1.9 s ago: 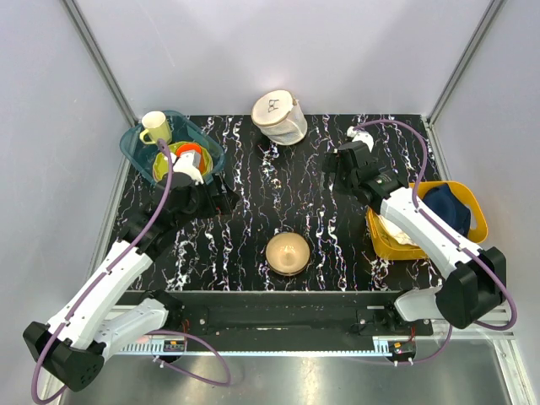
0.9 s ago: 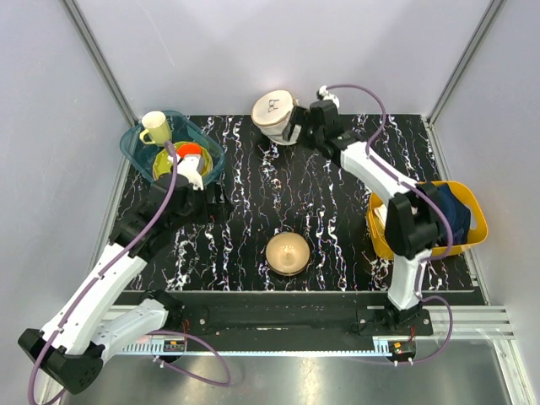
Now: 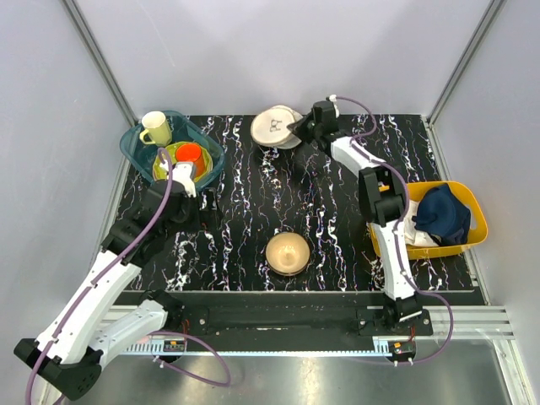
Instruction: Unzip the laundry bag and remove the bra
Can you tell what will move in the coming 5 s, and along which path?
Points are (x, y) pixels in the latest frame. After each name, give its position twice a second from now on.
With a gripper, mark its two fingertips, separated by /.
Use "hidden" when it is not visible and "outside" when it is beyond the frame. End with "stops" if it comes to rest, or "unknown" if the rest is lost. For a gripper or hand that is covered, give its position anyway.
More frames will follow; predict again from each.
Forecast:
white mesh laundry bag: (278, 127) (275, 166) (275, 184) (275, 184) (276, 185) (277, 185) (274, 188) (274, 202) (274, 198) (261, 202) (254, 200)
robot's left gripper: (192, 214)/(222, 214) (191, 214)/(221, 214) (199, 217)/(229, 214) (228, 186)/(252, 178) (254, 186)/(263, 181) (261, 194)/(265, 192) (219, 185)/(241, 174) (243, 208)/(260, 196) (256, 198)/(256, 198) (248, 201)/(248, 201) (243, 194)/(243, 194)
robot's right gripper: (289, 128)/(289, 128) (278, 145)/(278, 145) (291, 160)/(310, 169) (316, 174)/(339, 183) (315, 188)/(336, 196) (292, 187)/(305, 196) (283, 182)/(283, 182) (288, 207)/(288, 207) (281, 188)/(290, 188) (286, 188)/(303, 200) (279, 195)/(287, 209)

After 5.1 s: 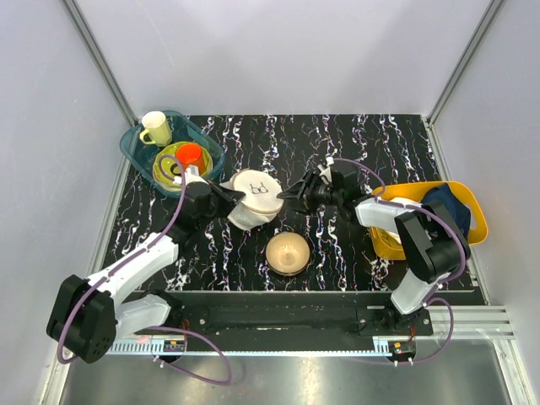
white mesh laundry bag: (254, 199) (250, 206) (246, 213) (246, 212) (246, 211) (246, 210) (257, 177) (257, 210) (256, 215) (255, 214) (244, 205)
robot's left gripper: (243, 194)/(243, 194) (237, 199)/(237, 199) (233, 208)/(233, 208) (234, 208)/(234, 208) (233, 206)/(233, 206) (233, 207)/(233, 207) (213, 207)/(231, 193) (213, 192)/(233, 183) (237, 193)/(254, 193) (249, 196)/(249, 196) (232, 179)/(232, 179)
robot's right gripper: (278, 196)/(283, 205) (267, 166)/(267, 166) (276, 206)/(289, 221) (269, 199)/(273, 210) (266, 201)/(275, 213) (268, 208)/(269, 208) (258, 168)/(258, 168) (270, 197)/(270, 197) (270, 201)/(270, 201) (268, 199)/(276, 197) (300, 167)/(312, 179)

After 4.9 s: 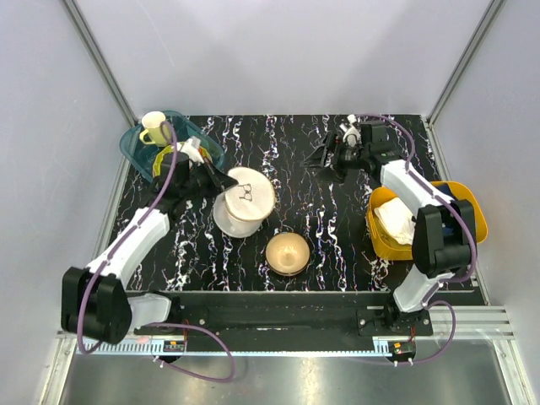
white mesh laundry bag: (244, 202) (246, 223) (244, 223) (244, 223) (249, 201) (244, 194) stops
robot's left gripper: (236, 181)/(236, 181) (226, 212)/(234, 196) (219, 193)/(236, 179) (235, 197)/(250, 195) (242, 181)/(242, 181) (238, 170)/(238, 170) stops
robot's right gripper: (301, 166)/(314, 177) (294, 174)/(303, 190) (278, 190)/(291, 204) (280, 193)/(293, 206) (288, 185)/(304, 195) (274, 198)/(287, 198) (264, 214)/(271, 213) (257, 207)/(265, 206) (255, 203)/(263, 202) (257, 202)/(261, 202) (261, 203)/(261, 203)

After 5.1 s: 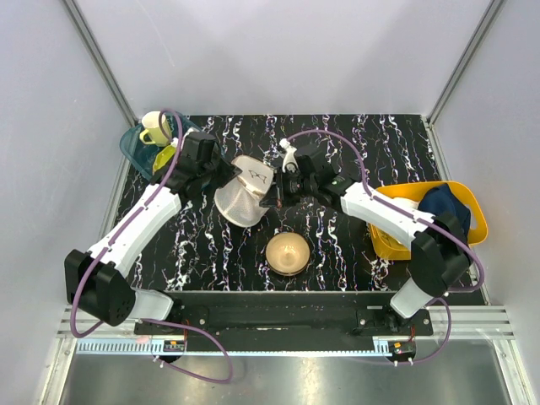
white mesh laundry bag: (243, 191) (252, 191) (271, 194) (272, 193) (272, 191) (276, 182) (288, 183) (288, 184) (286, 178) (287, 184) (287, 187)
robot's left gripper: (239, 170)/(239, 170) (254, 165)/(254, 165) (250, 162)/(272, 151) (253, 195)/(269, 180) (267, 187)/(267, 187) (268, 167)/(268, 167) (257, 175)/(279, 161) (288, 188)/(296, 182) (277, 174)/(277, 174) (267, 171)/(287, 159) (281, 189)/(298, 178)
robot's right gripper: (262, 205)/(262, 205) (277, 217)/(277, 217) (275, 208)/(275, 208) (273, 210)/(273, 210) (274, 210)/(274, 210) (303, 200)/(303, 200) (302, 200)/(302, 200) (302, 202)/(302, 202) (311, 197)/(311, 197) (297, 203)/(297, 203) (296, 205)/(296, 205)

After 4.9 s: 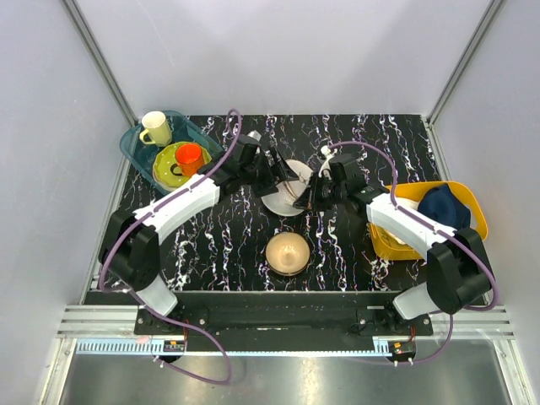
white mesh laundry bag: (287, 187) (290, 185) (298, 179) (300, 183) (300, 183) (304, 175) (301, 186) (301, 186) (301, 186) (305, 189) (308, 192)
robot's left gripper: (278, 189)/(297, 177) (287, 185)/(287, 185) (279, 163)/(292, 154) (278, 184)/(300, 171) (302, 191)/(303, 190) (282, 170)/(282, 170) (273, 173)/(296, 163) (293, 190)/(306, 185) (294, 184)/(294, 184) (290, 196)/(290, 196) (294, 196)/(294, 196)
robot's right gripper: (296, 205)/(296, 205) (305, 202)/(305, 202) (314, 203)/(314, 203) (309, 204)/(309, 204) (308, 203)/(308, 203) (318, 203)/(318, 203) (313, 203)/(313, 203) (312, 204)/(312, 204) (314, 203)/(314, 203) (308, 191)/(326, 195) (313, 190)/(317, 191)

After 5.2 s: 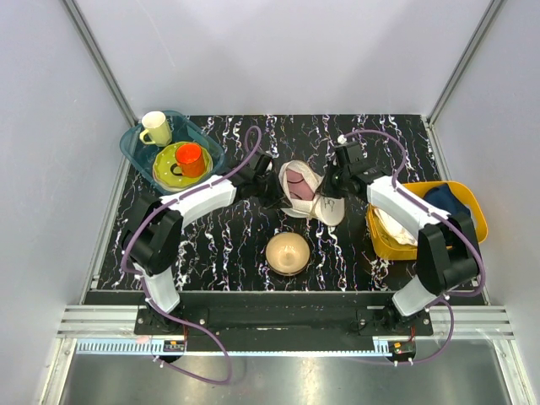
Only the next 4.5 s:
white mesh laundry bag: (310, 193) (309, 192) (311, 197) (312, 200) (308, 199) (310, 205) (304, 212) (297, 213) stops
pink and black bra: (299, 186) (294, 186) (294, 187) (294, 187) (292, 185) (296, 191) (292, 196) (286, 192) (282, 190) (281, 192)
robot's left gripper: (291, 205)/(291, 205) (289, 203)/(289, 203) (288, 202)/(288, 202) (283, 210)/(283, 210) (276, 206)/(276, 206) (276, 207)/(276, 207) (278, 205)/(278, 205) (277, 190)/(277, 190) (277, 201)/(277, 201) (276, 211)/(276, 211)
robot's right gripper: (319, 193)/(319, 193) (309, 177)/(319, 178) (286, 191)/(296, 191) (294, 193)/(295, 193) (296, 179)/(296, 179) (290, 156)/(290, 156) (293, 143)/(293, 143) (278, 153)/(281, 153) (309, 160)/(327, 165) (288, 186)/(298, 188)

